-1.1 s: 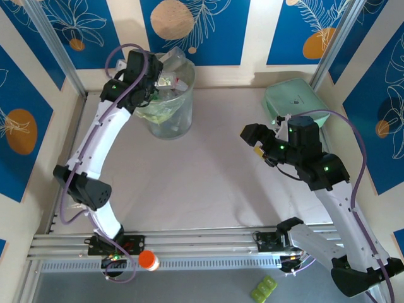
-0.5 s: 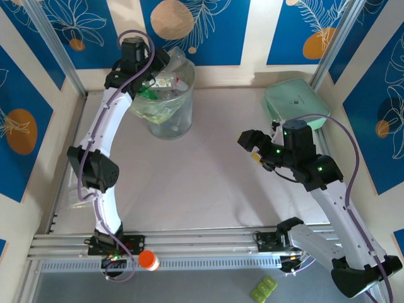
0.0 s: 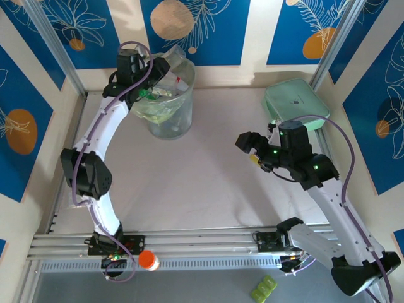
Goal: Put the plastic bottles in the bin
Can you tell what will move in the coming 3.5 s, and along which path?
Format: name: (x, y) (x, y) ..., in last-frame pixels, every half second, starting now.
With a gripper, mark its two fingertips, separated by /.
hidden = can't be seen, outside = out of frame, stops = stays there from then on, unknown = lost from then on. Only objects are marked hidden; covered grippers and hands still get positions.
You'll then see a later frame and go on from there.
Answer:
robot's left gripper: (162, 71)/(167, 65) (157, 67)/(166, 60) (109, 108)/(133, 102) (109, 140)/(134, 139) (114, 150)/(136, 150) (118, 143)/(140, 143) (119, 143)/(141, 143) (123, 143)/(144, 145)
robot's right gripper: (237, 143)/(251, 155) (238, 138)/(254, 150) (252, 138)/(275, 139) (243, 141)/(266, 133) (263, 151)/(284, 151) (255, 137)/(275, 136) stops

